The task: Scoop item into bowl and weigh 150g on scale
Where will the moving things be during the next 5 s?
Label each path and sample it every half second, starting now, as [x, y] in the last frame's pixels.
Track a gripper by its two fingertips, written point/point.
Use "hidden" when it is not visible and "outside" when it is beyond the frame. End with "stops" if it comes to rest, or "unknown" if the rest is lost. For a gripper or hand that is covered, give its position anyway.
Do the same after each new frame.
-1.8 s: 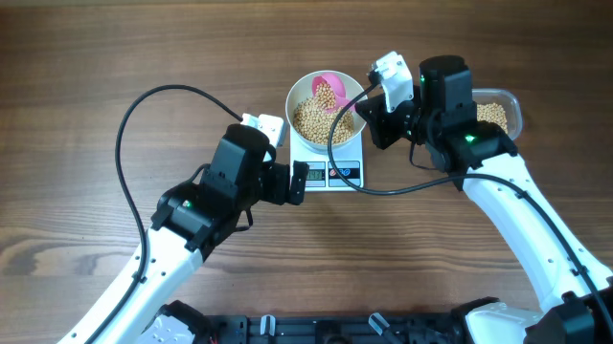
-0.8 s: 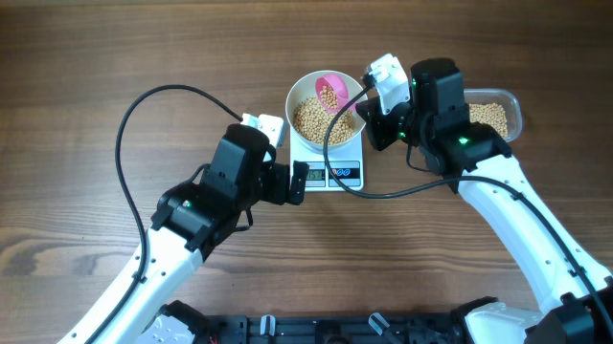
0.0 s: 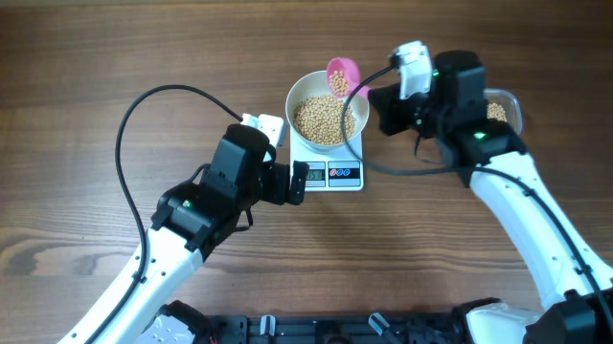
pink plastic scoop: [350, 81] [465, 75] [504, 109] hidden [467, 80] [377, 61] [354, 90] [341, 104] [344, 97] [344, 94] [335, 103]
robot's right gripper: [373, 93]/[373, 93] [487, 92]/[487, 92] [514, 121]/[514, 121] [520, 115]/[521, 115] [473, 84]/[473, 84] [388, 81]/[388, 81] [350, 103]/[350, 103] [356, 119]/[356, 119] [347, 123]/[348, 123] [366, 101]/[366, 101] [359, 121]/[359, 121]

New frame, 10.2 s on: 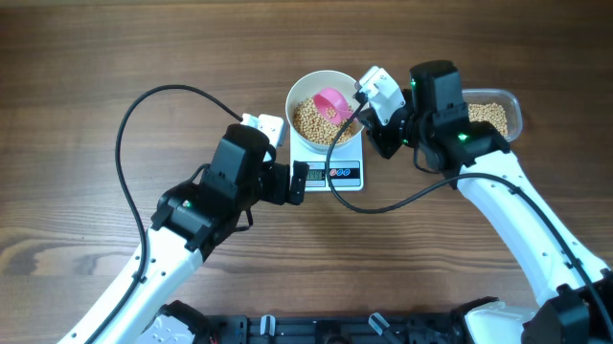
pink plastic scoop: [338, 107] [339, 104] [334, 105] [333, 102] [332, 99] [369, 93] [431, 83] [486, 99] [464, 81] [372, 75] [335, 96]
robot's right gripper: [362, 116]/[362, 116] [359, 113]/[359, 113] [356, 114]/[357, 113] [354, 114]/[354, 114] [352, 109]/[352, 109] [352, 106]/[352, 106] [438, 87]/[438, 87] [503, 117]/[503, 117] [492, 111]/[492, 111] [400, 82]/[400, 82] [350, 109]/[351, 109]

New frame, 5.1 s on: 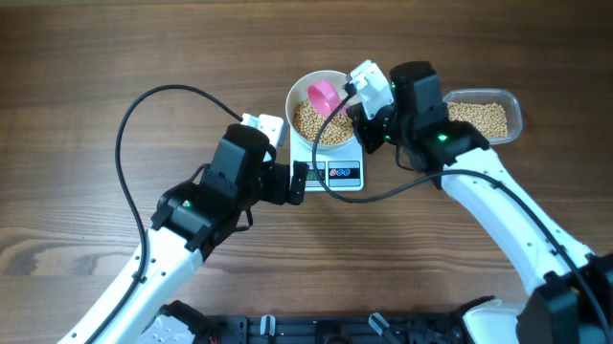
pink plastic scoop: [331, 101] [331, 105] [331, 108] [340, 92] [338, 98] [336, 98] [335, 98] [333, 100] [335, 105] [337, 103] [338, 100]

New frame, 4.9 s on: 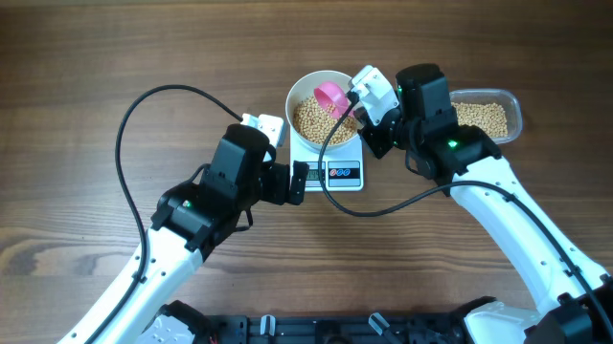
pink plastic scoop: [338, 100] [337, 99] [336, 98] [334, 97] [339, 93] [352, 93] [404, 105] [455, 116] [496, 125] [493, 126] [491, 131]
robot's right gripper: [358, 113]/[359, 112] [358, 110]/[358, 110] [357, 115]/[357, 115] [355, 108]/[355, 108] [355, 108]/[355, 108] [375, 92]/[376, 92] [511, 88]/[511, 88] [523, 133]/[523, 133] [512, 127]/[512, 127] [500, 113]/[516, 148] [509, 144]/[538, 184]

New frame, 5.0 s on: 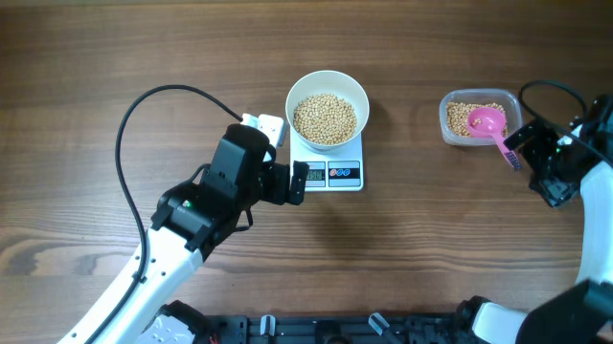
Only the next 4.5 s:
robot's right gripper: [509, 144]/[538, 184] [507, 170]/[546, 208] [500, 188]/[539, 228] [506, 176]/[545, 216] [515, 160]/[554, 199] [526, 164]/[568, 203] [510, 166]/[572, 184] [491, 179]/[549, 191] [475, 171]/[530, 178] [469, 172]/[523, 178]

